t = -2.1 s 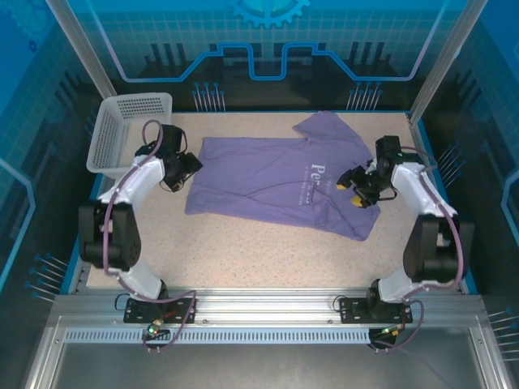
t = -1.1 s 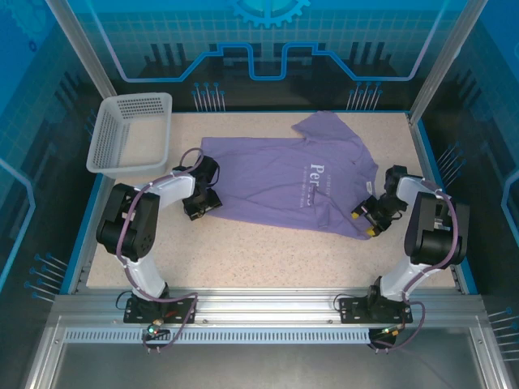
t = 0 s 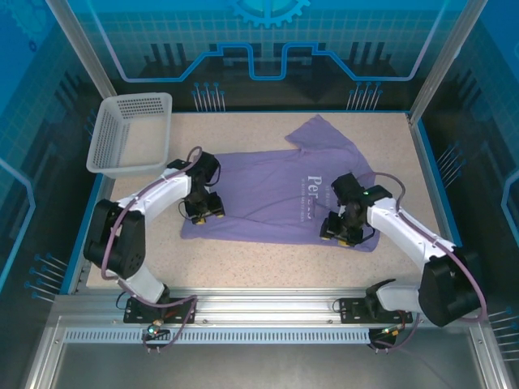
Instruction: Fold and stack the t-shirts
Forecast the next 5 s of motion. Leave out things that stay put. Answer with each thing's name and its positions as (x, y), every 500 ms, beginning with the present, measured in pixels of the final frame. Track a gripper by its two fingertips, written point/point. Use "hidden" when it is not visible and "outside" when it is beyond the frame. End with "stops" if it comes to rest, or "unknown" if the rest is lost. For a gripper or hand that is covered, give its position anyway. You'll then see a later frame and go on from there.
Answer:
robot's left gripper: (205, 221)/(218, 217) (205, 227)/(218, 224) (199, 227)/(213, 225) (197, 227)/(210, 225) (194, 225)/(210, 223) (192, 169)/(208, 159) (195, 180)/(203, 171) (195, 179)/(203, 169) (197, 175)/(200, 171) (197, 168)/(197, 168) (192, 176)/(200, 168)
robot's right gripper: (325, 237)/(339, 242) (323, 240)/(330, 241) (326, 232)/(326, 232) (348, 208)/(348, 208) (354, 189)/(368, 198) (342, 155)/(357, 166) (322, 115)/(336, 123) (317, 112)/(331, 119) (315, 118)/(327, 124) (320, 123)/(321, 124) (319, 123)/(319, 123)

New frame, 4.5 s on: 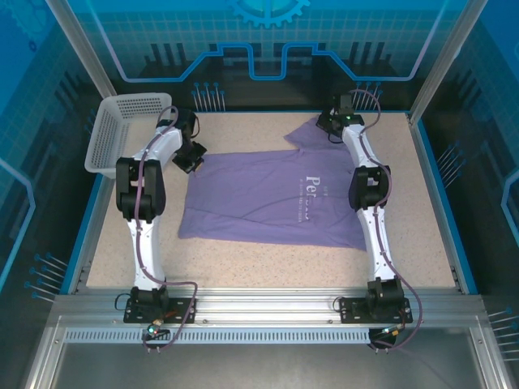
purple t-shirt: (286, 193) (286, 193) (286, 193) (286, 193) (286, 193) (286, 193) (286, 192) (285, 192) (283, 195) (281, 199) (281, 203)
robot's left gripper: (197, 168)/(197, 168) (192, 176)/(200, 168) (194, 178)/(199, 173) (198, 173)/(198, 173) (203, 168)/(203, 168) (200, 173)/(200, 173) (200, 153)/(200, 153) (195, 137)/(195, 137) (196, 146)/(196, 146) (193, 165)/(194, 165) (187, 163)/(187, 163)
robot's right gripper: (320, 123)/(321, 124) (319, 123)/(319, 123) (318, 120)/(322, 123) (323, 117)/(333, 124) (325, 123)/(332, 127) (329, 128)/(329, 128) (329, 118)/(329, 118) (336, 117)/(336, 117) (344, 136)/(344, 136) (351, 155)/(351, 155) (358, 157)/(358, 157)

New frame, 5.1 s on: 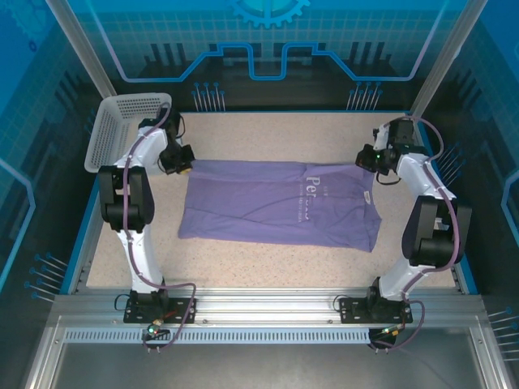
robot's left gripper: (187, 171)/(187, 171) (174, 177)/(186, 173) (225, 166)/(238, 162) (233, 179)/(248, 174) (235, 179)/(249, 174) (239, 175)/(253, 170) (239, 178)/(253, 172) stops
robot's right gripper: (358, 161)/(358, 161) (356, 173)/(362, 176) (362, 167)/(372, 175) (358, 183)/(367, 189) (356, 182)/(363, 187) (357, 184)/(363, 187) (359, 186)/(359, 186) (356, 178)/(356, 178) (337, 200)/(337, 200) (332, 224)/(332, 224) (340, 228)/(351, 231)

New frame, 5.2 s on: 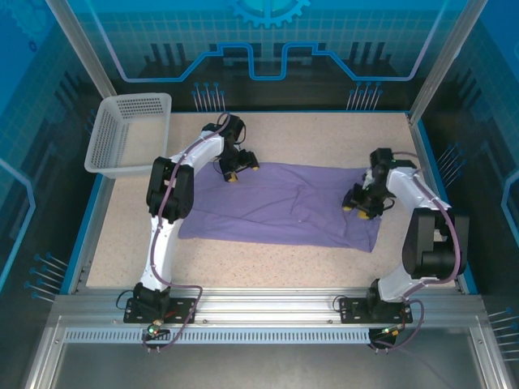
purple t-shirt: (280, 205) (279, 203) (279, 201) (281, 199) (280, 197) (276, 192) (272, 186) (272, 185) (277, 191) (282, 197) (280, 199)
robot's left gripper: (236, 179)/(253, 171) (213, 176)/(226, 170) (205, 178)/(221, 173) (206, 163)/(231, 154) (197, 191)/(223, 183) (189, 208)/(217, 200) (221, 202)/(245, 202) (239, 220)/(257, 223) (280, 231)/(299, 237) (268, 224)/(295, 232) (204, 210)/(231, 203)
robot's right gripper: (345, 209)/(357, 215) (350, 176)/(352, 178) (355, 162)/(363, 169) (349, 152)/(359, 160) (335, 167)/(342, 173) (311, 136)/(319, 143) (295, 120)/(305, 129) (335, 162)/(348, 172) (344, 193)/(357, 202) (344, 192)/(356, 202) (328, 164)/(341, 173)

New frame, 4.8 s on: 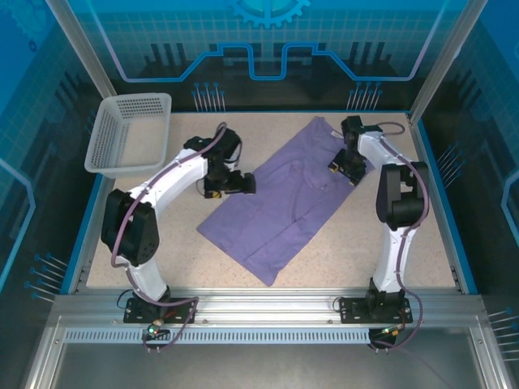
purple t-shirt: (285, 200) (271, 198) (259, 196) (256, 195) (263, 195) (284, 191) stops
robot's left gripper: (222, 197)/(250, 194) (196, 211)/(223, 203) (187, 222)/(213, 210) (202, 230)/(225, 217) (218, 235)/(241, 223) (241, 234)/(264, 222) (230, 229)/(255, 217) (228, 255)/(243, 247) (235, 256)/(245, 250) (237, 257)/(243, 253) (245, 262)/(245, 262)
robot's right gripper: (336, 173)/(349, 182) (312, 158)/(326, 165) (274, 145)/(287, 152) (272, 139)/(288, 150) (281, 186)/(297, 193) (307, 173)/(322, 181) (308, 169)/(327, 179) (322, 232)/(336, 242) (323, 249)/(333, 256) (327, 255)/(333, 258) (329, 261)/(330, 261)

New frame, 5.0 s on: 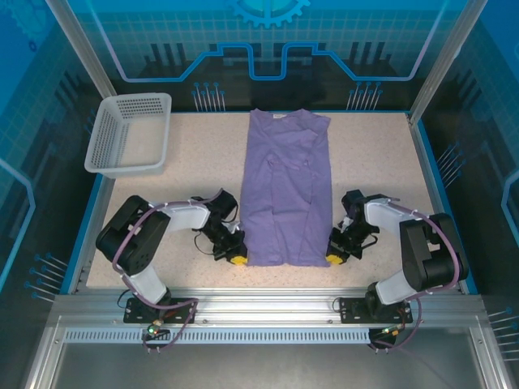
purple t-shirt: (287, 190) (287, 194) (289, 173) (289, 163) (289, 161) (289, 164) (289, 168) (288, 178) (285, 189) (279, 194) (279, 194)
robot's left gripper: (245, 263)/(245, 263) (245, 264)/(245, 264) (250, 198)/(250, 198) (247, 166)/(247, 166) (241, 171)/(252, 160) (248, 156)/(257, 150) (254, 204)/(264, 201) (246, 214)/(256, 212) (236, 227)/(249, 224) (244, 185)/(252, 182) (242, 186)/(247, 183)
robot's right gripper: (329, 261)/(330, 261) (331, 255)/(331, 255) (334, 189)/(334, 189) (327, 164)/(327, 164) (327, 163)/(333, 172) (323, 169)/(329, 177) (313, 195)/(321, 204) (316, 209)/(328, 220) (320, 225)/(337, 239) (323, 207)/(327, 211) (318, 200)/(320, 202)

